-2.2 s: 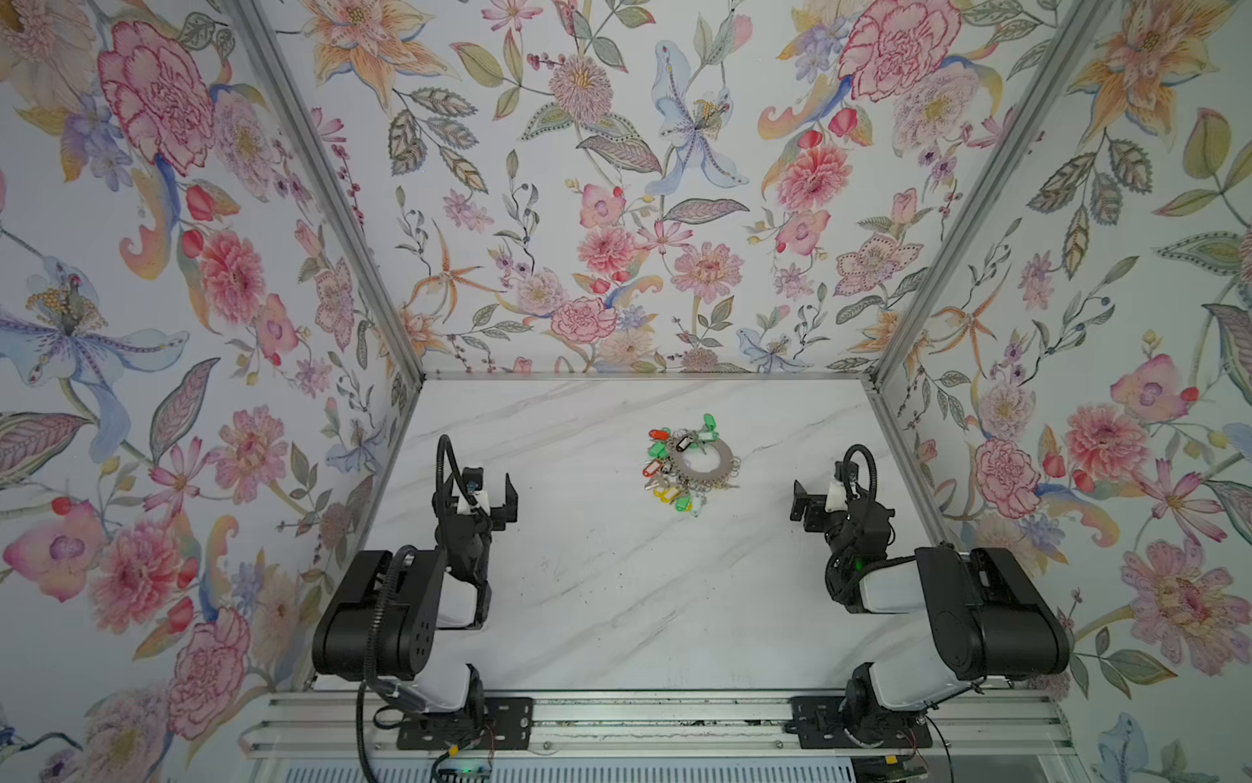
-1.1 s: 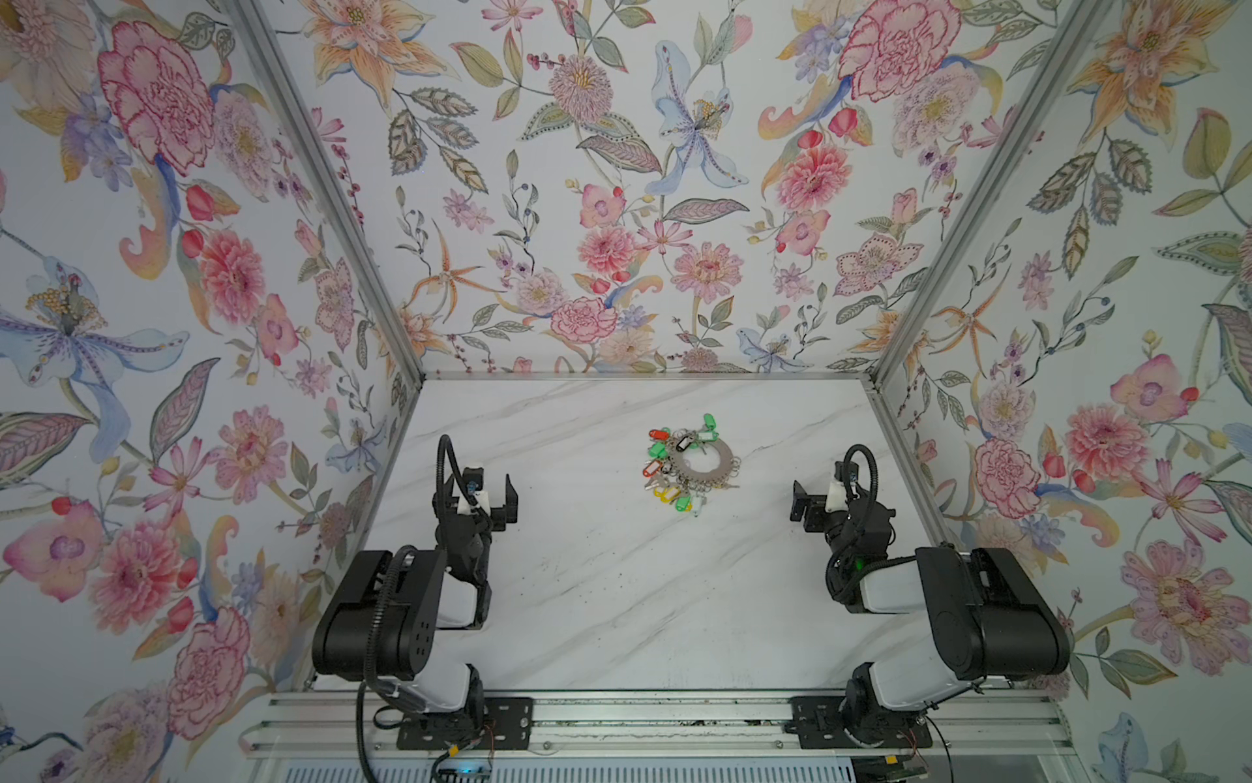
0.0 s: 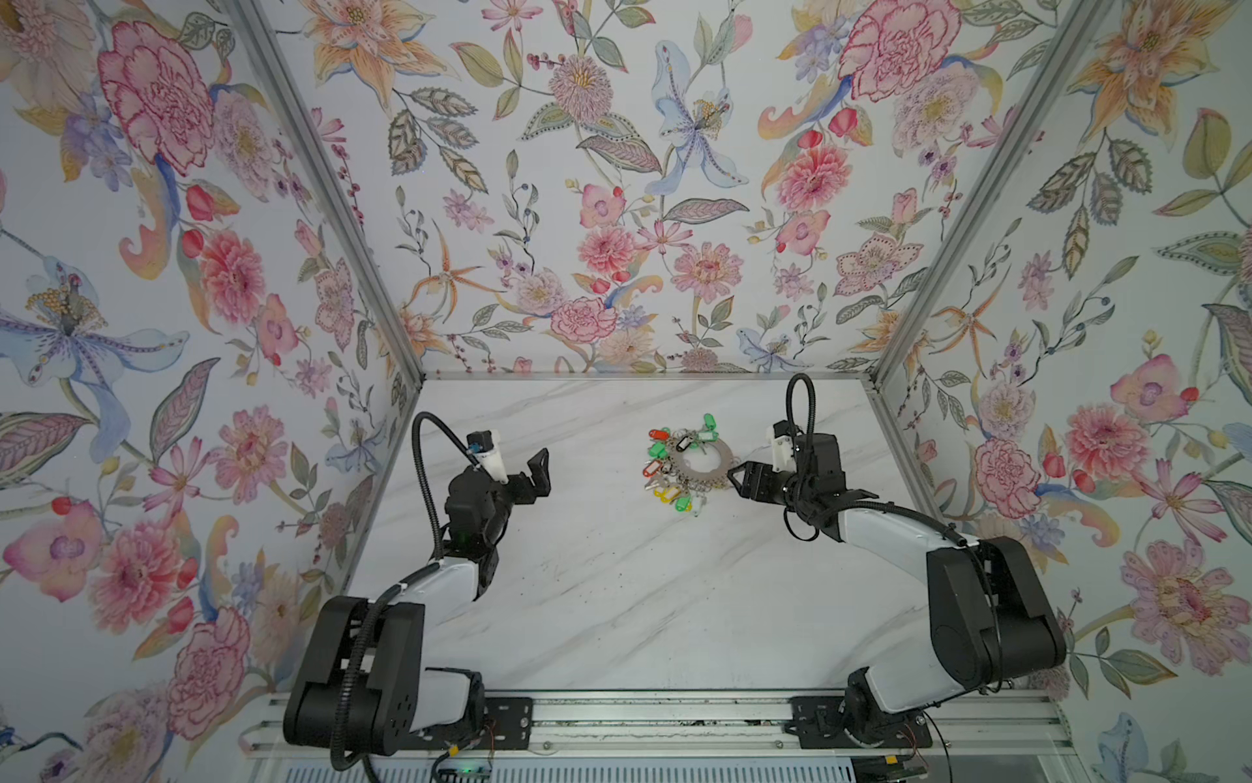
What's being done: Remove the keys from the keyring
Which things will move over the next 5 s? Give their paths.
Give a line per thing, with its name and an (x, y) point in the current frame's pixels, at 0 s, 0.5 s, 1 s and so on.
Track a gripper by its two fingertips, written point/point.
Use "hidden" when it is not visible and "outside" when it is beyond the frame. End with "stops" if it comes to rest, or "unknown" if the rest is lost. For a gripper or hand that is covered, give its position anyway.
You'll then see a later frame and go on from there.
large metal keyring with keys and colored tags: (691, 464) (691, 464) (691, 464) (690, 464) (687, 465) (684, 467) (681, 469) (656, 489) (624, 514) (593, 538) (598, 536)
robot's left gripper: (504, 455)/(547, 452) (525, 468)/(566, 469) stops
robot's right gripper: (730, 474)/(755, 478) (711, 477)/(733, 479) (710, 486)/(726, 486) (728, 477)/(743, 479) (711, 485)/(724, 485) (718, 467)/(733, 467) (703, 437)/(717, 440) (640, 510)/(655, 510) (641, 499)/(655, 495) (611, 549)/(622, 538) (623, 541)/(635, 530)

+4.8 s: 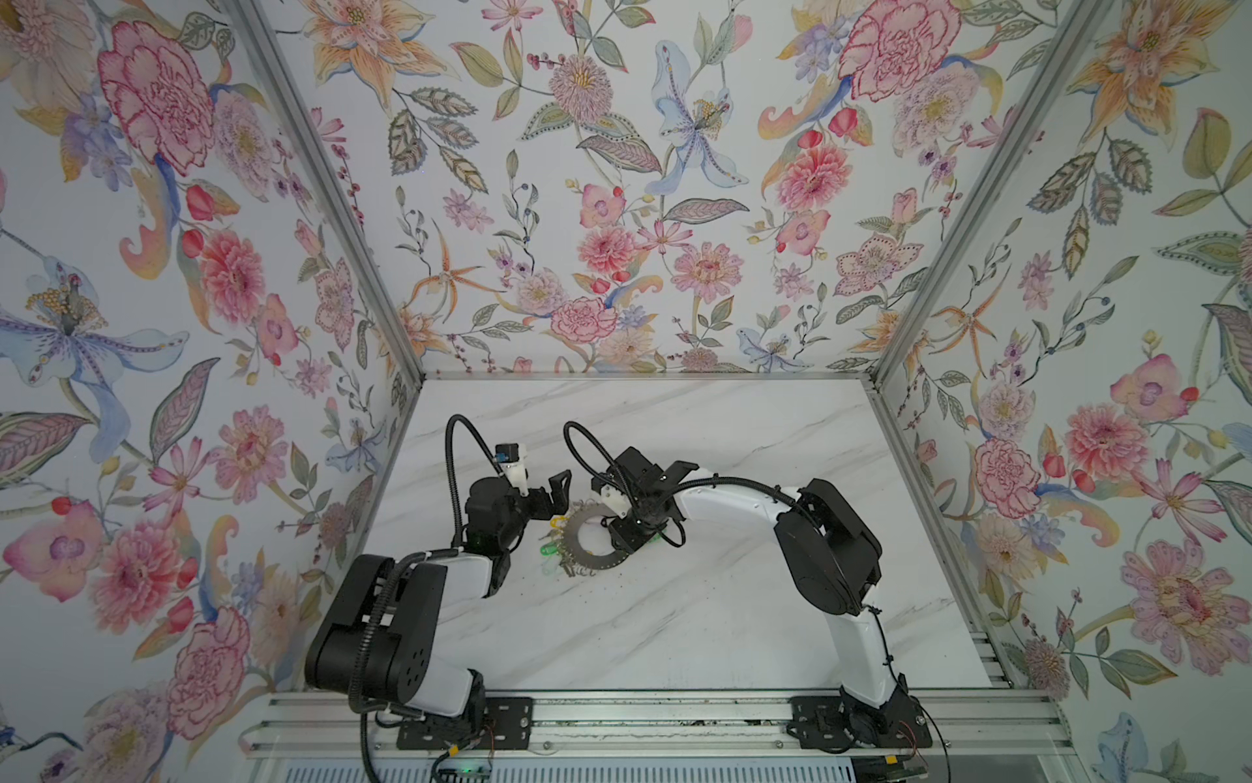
robot's right gripper: (615, 546)/(626, 536) (655, 519)/(668, 512) (649, 515)/(662, 508) (643, 522)/(657, 516) (661, 543)/(677, 536) (659, 534)/(674, 524) (662, 536)/(669, 529) (660, 544)/(669, 533) (669, 536)/(674, 530) stops

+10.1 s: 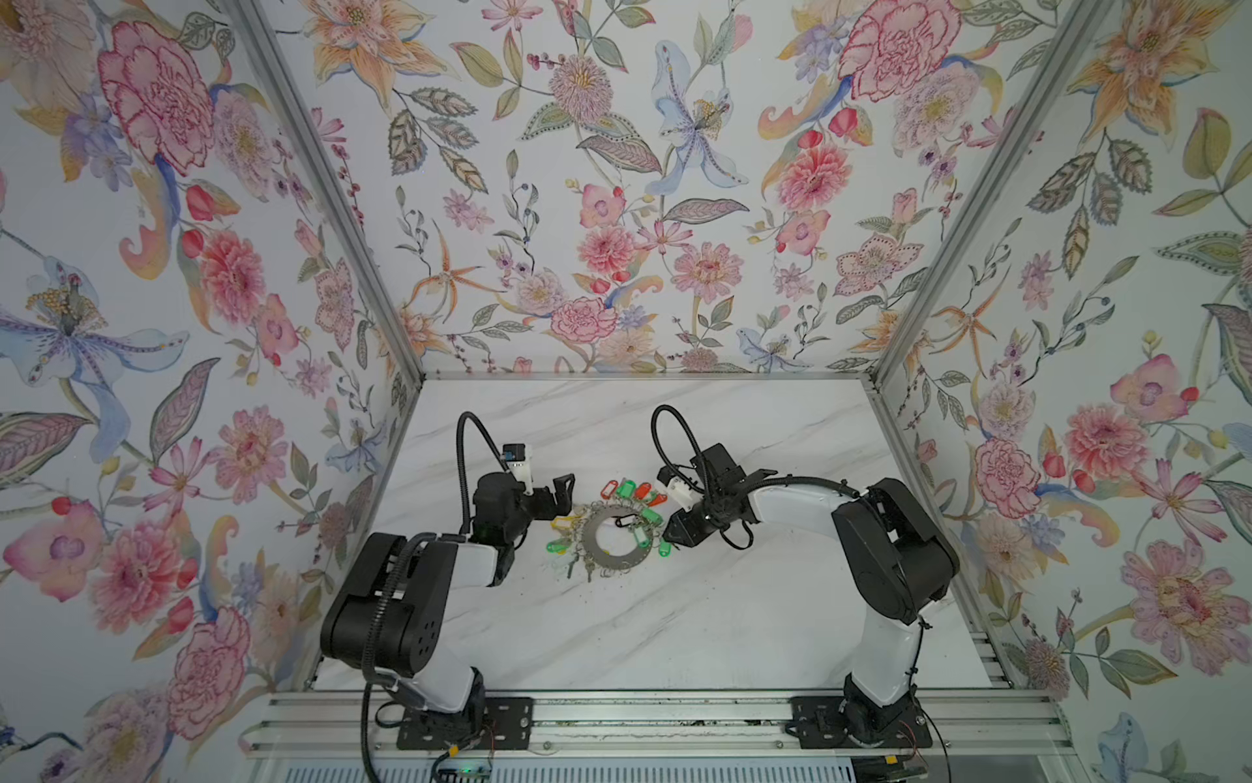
robot's left gripper: (535, 478)/(574, 478) (535, 478)/(574, 478) (535, 478)/(574, 478) (535, 478)/(574, 478) (537, 478)/(575, 479) (582, 474)/(608, 484) (628, 481)/(644, 494) (645, 497)/(655, 508) (654, 504)/(658, 508) stops
robot's right gripper: (664, 539)/(670, 534) (659, 536)/(667, 531) (657, 536)/(662, 532) (662, 539)/(664, 537) (664, 534)/(664, 534) (665, 524)/(666, 523) (663, 503)/(664, 503) (661, 497)/(662, 497) stops

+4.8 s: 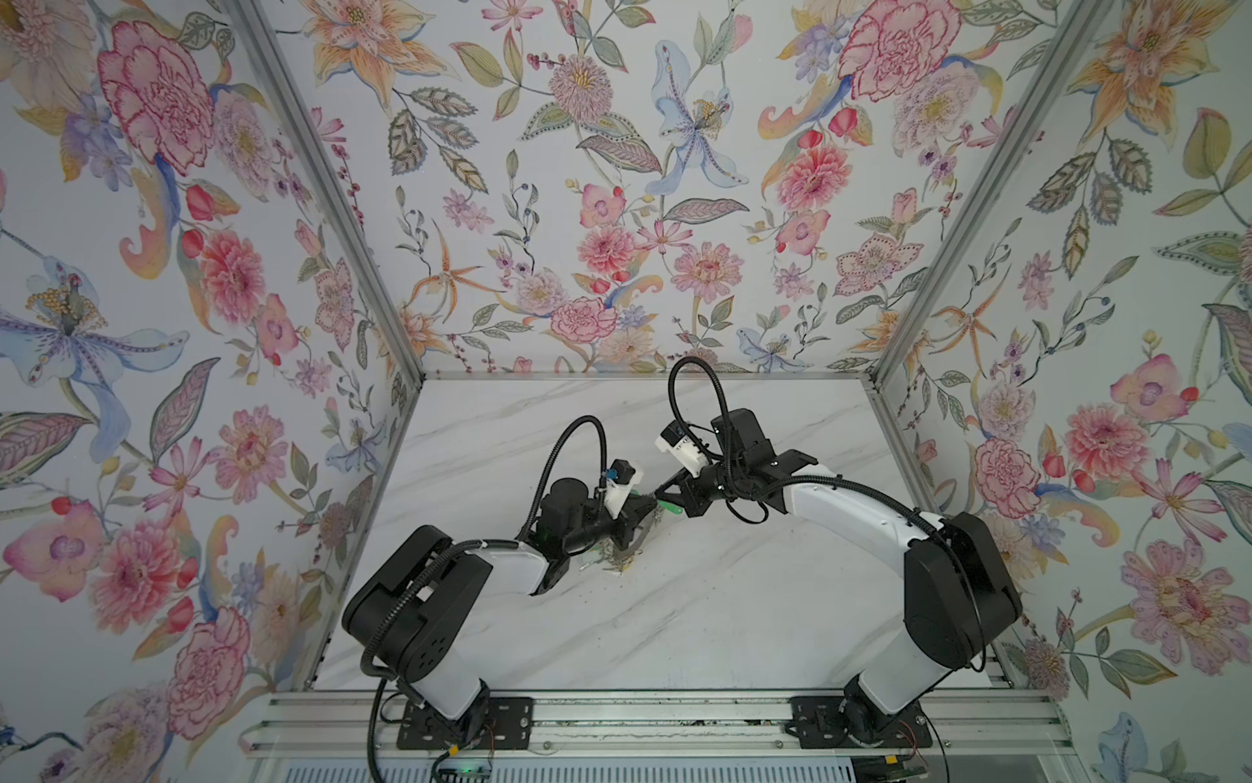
large metal keyring with keys and colored tags: (624, 530) (624, 530) (629, 530) (635, 529) (641, 529) (646, 534) (650, 535) stops
robot's left gripper: (657, 503)/(658, 504) (655, 502)/(655, 502) (652, 501)/(652, 501) (650, 492)/(650, 492) (652, 484)/(652, 484) (653, 491)/(653, 491) (651, 493)/(658, 499) (651, 493)/(655, 497) (654, 478)/(658, 481) (660, 487)/(662, 488) (670, 493)/(673, 496)

